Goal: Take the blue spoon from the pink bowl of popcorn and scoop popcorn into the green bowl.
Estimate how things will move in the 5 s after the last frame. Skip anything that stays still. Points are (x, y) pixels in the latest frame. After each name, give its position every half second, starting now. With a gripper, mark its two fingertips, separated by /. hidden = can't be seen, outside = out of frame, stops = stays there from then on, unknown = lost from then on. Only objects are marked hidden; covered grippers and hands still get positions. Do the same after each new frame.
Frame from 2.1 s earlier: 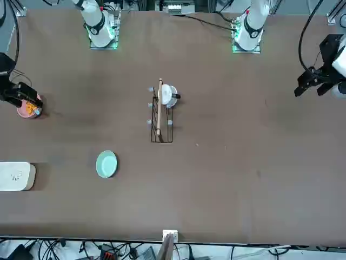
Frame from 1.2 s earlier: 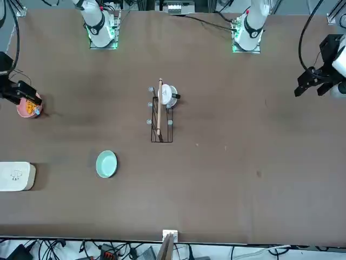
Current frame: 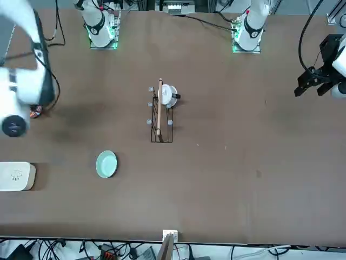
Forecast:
blue spoon: (36, 110) hidden hidden hidden hidden hidden hidden hidden (33, 110) (42, 126) (51, 143)
orange popcorn piece: hidden hidden hidden hidden hidden (29, 105) (28, 104) (27, 103) (28, 107) (37, 125) (45, 143)
orange popcorn piece: hidden hidden hidden hidden hidden (29, 108) (28, 106) (26, 104) (27, 108) (35, 126) (43, 145)
left gripper: (41, 107)/(34, 106) (38, 109)/(30, 109) (35, 109)/(28, 109) (32, 107)/(27, 106) (32, 108)/(28, 107) (34, 107)/(31, 108) (34, 105)/(31, 107) (33, 104)/(31, 106) (35, 106)/(33, 110) (44, 122)/(43, 126) (52, 138)/(54, 143)

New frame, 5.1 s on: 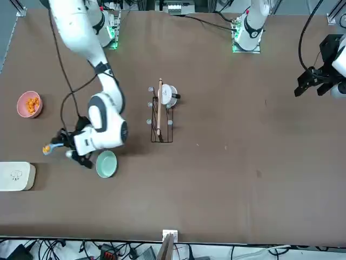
blue spoon: (53, 147) (72, 153) (90, 151) (106, 154) (110, 161) hidden hidden hidden hidden hidden hidden
orange popcorn piece: (48, 148) (65, 157) (84, 154) (103, 158) (109, 163) hidden hidden (113, 158) stops
orange popcorn piece: (45, 150) (63, 159) (83, 156) (101, 159) (108, 165) hidden hidden (104, 172) stops
left gripper: (55, 142)/(56, 147) (74, 147)/(77, 151) (92, 144)/(95, 148) (108, 148)/(111, 151) (110, 153)/(113, 155) (108, 158)/(111, 160) (83, 145)/(85, 147) (58, 131)/(58, 134) (40, 118)/(39, 122) (29, 106)/(27, 109) (26, 101)/(23, 104)

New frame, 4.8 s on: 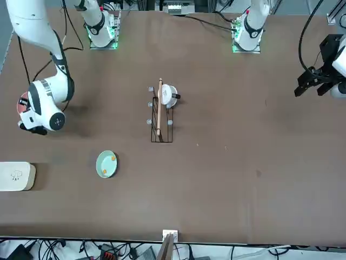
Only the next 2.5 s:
left gripper: (24, 100)/(22, 103) (28, 102)/(24, 105) (32, 104)/(27, 107) (41, 107)/(33, 109) (67, 114)/(51, 114) (67, 107)/(47, 105)

